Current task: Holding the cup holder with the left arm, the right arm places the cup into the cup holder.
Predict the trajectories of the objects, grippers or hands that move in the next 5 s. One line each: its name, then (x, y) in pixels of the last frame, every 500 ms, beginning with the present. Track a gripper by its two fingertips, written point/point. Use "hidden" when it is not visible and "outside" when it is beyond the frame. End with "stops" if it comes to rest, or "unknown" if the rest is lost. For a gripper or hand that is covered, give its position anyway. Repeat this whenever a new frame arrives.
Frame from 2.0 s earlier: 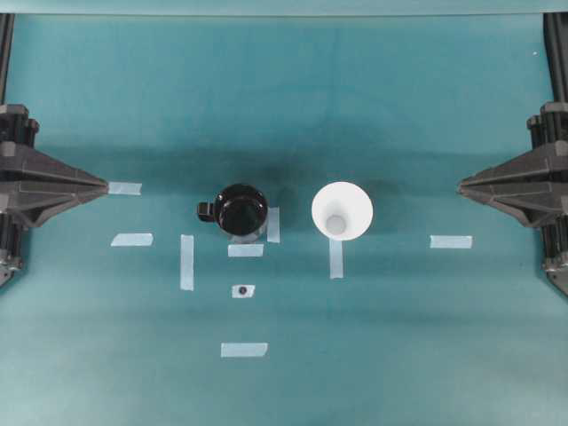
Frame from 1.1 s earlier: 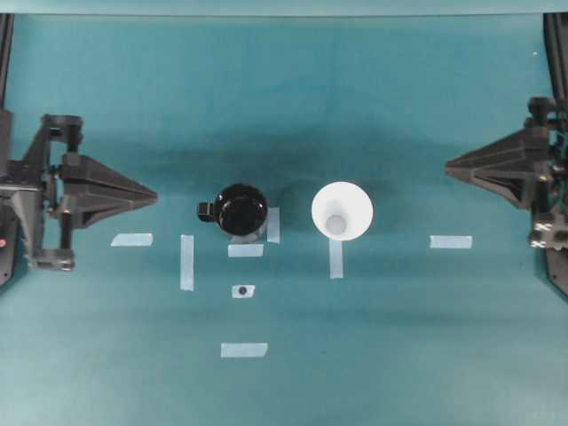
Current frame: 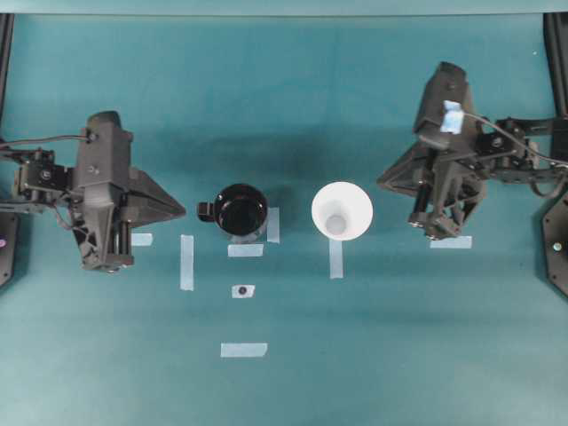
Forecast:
robot's left gripper: (183, 209)/(183, 211) (181, 201)/(181, 203) (189, 206)/(189, 208) (193, 207)/(193, 209) (203, 188)/(200, 243) (219, 193)/(214, 249) (216, 191)/(213, 245) (213, 180)/(213, 233) (216, 178)/(216, 231) stops
robot's right gripper: (383, 182)/(383, 181) (374, 186)/(374, 185) (365, 185)/(365, 184) (361, 194)/(367, 174) (353, 207)/(369, 155) (345, 204)/(362, 153) (343, 199)/(360, 150) (343, 204)/(360, 156) stops

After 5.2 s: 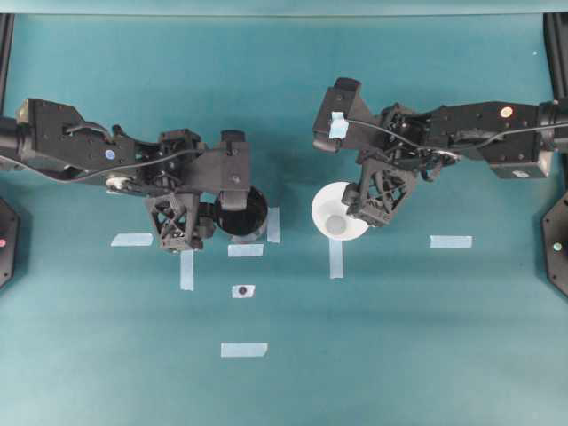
black cup holder with handle: (240, 212) (242, 209) (245, 207) (249, 205) (262, 205) (278, 207) (295, 209) (305, 210) stops
white paper cup: (342, 211) (345, 204) (342, 204) (340, 203) (351, 194) (363, 184) (359, 176) (348, 178) (326, 193) (315, 205) (311, 208)
robot's left gripper: (219, 179)/(219, 231) (220, 192)/(220, 217) (222, 199)/(221, 213) (225, 200)/(224, 212) (234, 201)/(233, 214) (251, 202)/(250, 215) (270, 203)/(269, 216) (280, 205)/(279, 219) stops
robot's right gripper: (346, 202)/(362, 158) (348, 190)/(356, 169) (345, 185)/(346, 183) (343, 184)/(344, 183) (347, 169)/(348, 167) (372, 159)/(373, 157) (373, 152)/(374, 150) (348, 158)/(349, 157) (323, 170)/(324, 169) (321, 182)/(322, 180) (311, 185)/(312, 183)

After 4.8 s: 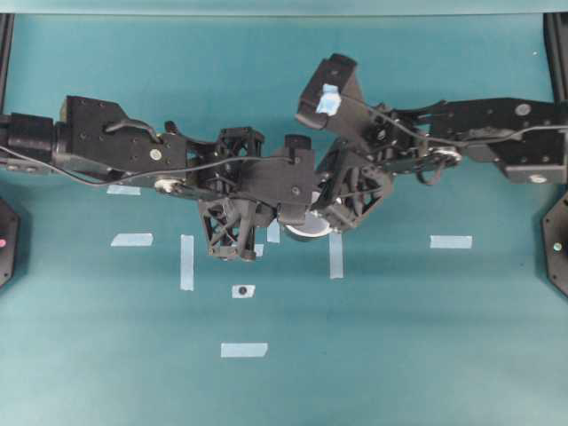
robot's left gripper: (280, 204)/(278, 217) (280, 205)/(278, 219) (280, 205)/(278, 218) (282, 204)/(281, 217) (282, 204)/(281, 218) (278, 208)/(277, 221) (275, 213)/(274, 226) (281, 212)/(281, 225) (275, 216)/(275, 228) stops
robot's right gripper: (314, 183)/(314, 181) (311, 185)/(312, 183) (311, 185)/(312, 184) (298, 215)/(321, 172) (297, 216)/(321, 171) (311, 204)/(334, 157) (338, 204)/(361, 156) (357, 202)/(381, 159) stops

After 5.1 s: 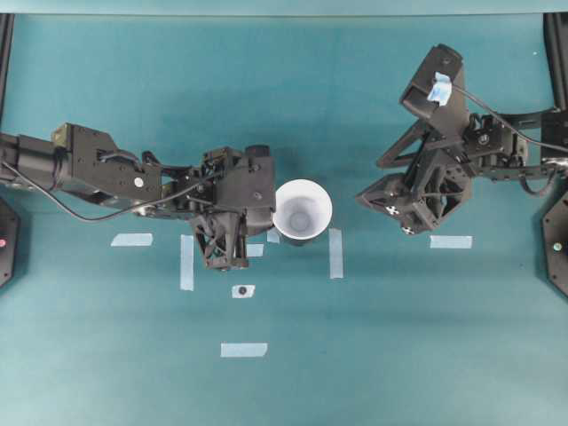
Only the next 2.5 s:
robot's left gripper: (274, 215)/(274, 227) (275, 214)/(275, 227) (273, 196)/(274, 248) (273, 197)/(273, 247) (263, 192)/(263, 243) (249, 187)/(251, 239)

